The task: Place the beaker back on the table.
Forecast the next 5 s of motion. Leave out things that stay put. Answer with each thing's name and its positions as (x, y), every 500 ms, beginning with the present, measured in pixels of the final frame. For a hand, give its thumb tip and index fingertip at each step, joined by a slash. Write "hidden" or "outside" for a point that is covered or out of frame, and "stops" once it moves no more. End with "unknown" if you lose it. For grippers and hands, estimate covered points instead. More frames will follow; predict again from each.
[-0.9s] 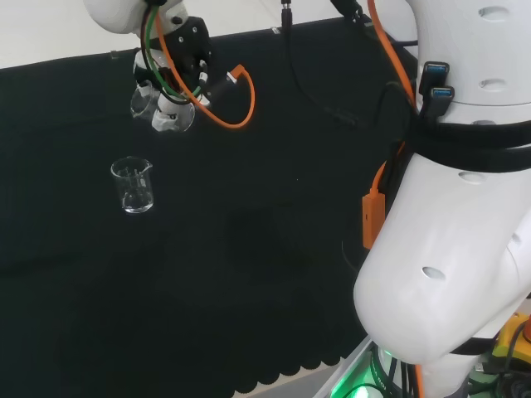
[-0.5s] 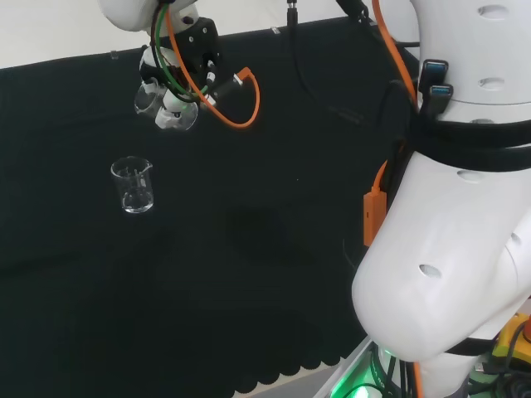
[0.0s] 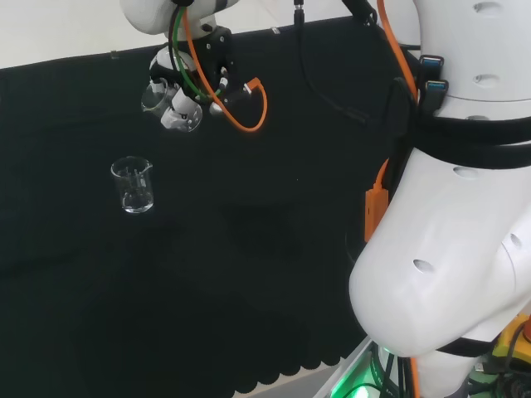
clear glass beaker: (172, 106) (175, 114) (181, 124) (179, 133) (175, 139) (172, 144) (168, 148) (166, 151) (167, 155) (170, 157) (174, 155)
five-fingered robot hand: (165, 124)/(157, 90) (168, 129)/(162, 97) (177, 137)/(169, 108) (176, 146)/(168, 115) (172, 151)/(166, 121) (168, 156)/(162, 127) (164, 161)/(159, 132) (162, 164)/(157, 134) (164, 167)/(159, 138) (166, 168)/(162, 138) (169, 168)/(163, 136)

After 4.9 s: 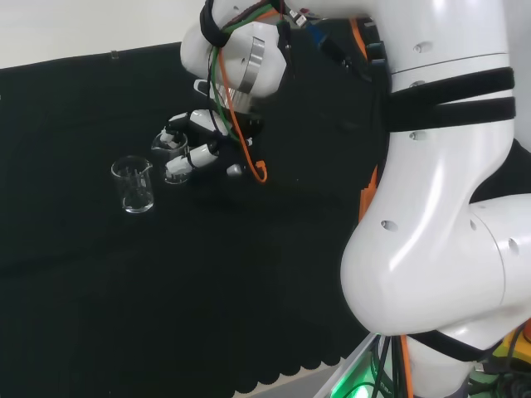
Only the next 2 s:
five-fingered robot hand: (168, 169)/(165, 138) (173, 163)/(157, 125) (173, 163)/(158, 123) (175, 162)/(160, 119) (178, 157)/(163, 112)

